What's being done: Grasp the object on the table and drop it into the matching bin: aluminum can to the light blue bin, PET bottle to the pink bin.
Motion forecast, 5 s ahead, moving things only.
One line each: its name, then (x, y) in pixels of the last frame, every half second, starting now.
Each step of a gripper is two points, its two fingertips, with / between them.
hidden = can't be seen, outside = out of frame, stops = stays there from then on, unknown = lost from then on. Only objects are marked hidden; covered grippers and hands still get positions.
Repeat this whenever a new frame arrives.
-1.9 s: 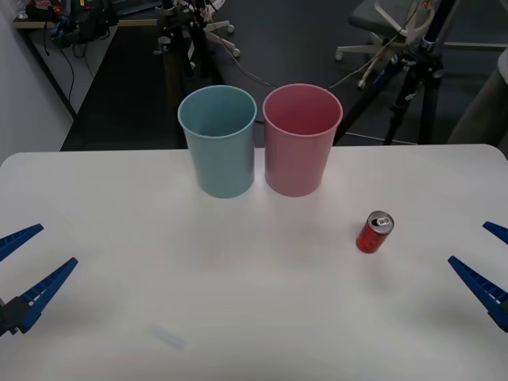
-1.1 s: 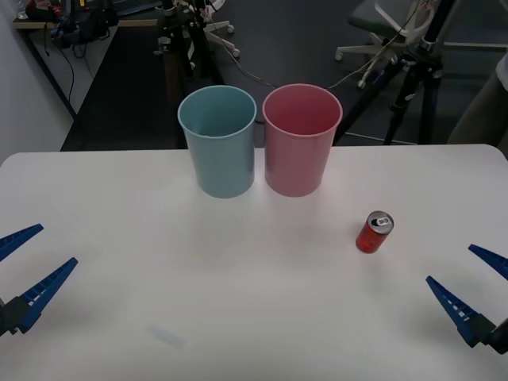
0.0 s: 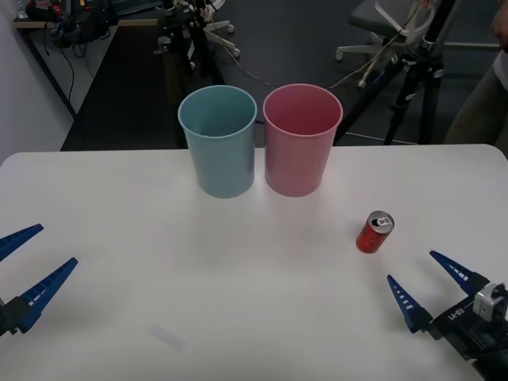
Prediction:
red aluminum can: (375, 232) (375, 232) (375, 232) (375, 232) (375, 232) (375, 232) (373, 231) (370, 227) (364, 208) (348, 187) (325, 157)
right gripper: (389, 276)/(431, 252) (370, 266)/(412, 243) (356, 253)/(398, 232) (350, 241)/(392, 220) (346, 232)/(388, 213) (348, 228)/(385, 215) (353, 227)/(381, 218) (355, 223)/(378, 215) (348, 204)/(374, 196) (330, 182)/(358, 174) (306, 153)/(336, 145)

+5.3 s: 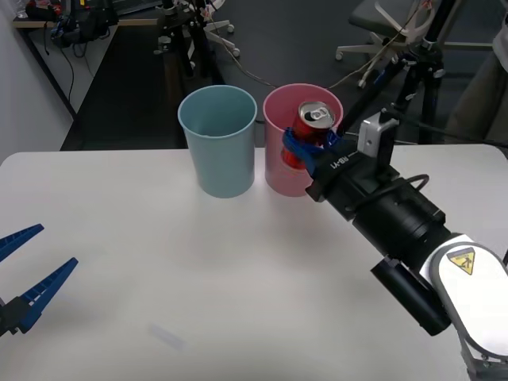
red aluminum can: (307, 135) (280, 99) (253, 69) (233, 61) (225, 72) (232, 136) (227, 142) (214, 144) stops
right gripper: (287, 131)/(319, 123) (261, 94)/(291, 86) (234, 65)/(262, 58) (216, 57)/(242, 51) (205, 59)/(233, 52) (194, 58)/(240, 47) (197, 61)/(249, 47) (224, 79)/(275, 62) (283, 126)/(330, 95) (369, 180)/(411, 142) (440, 223)/(476, 185)

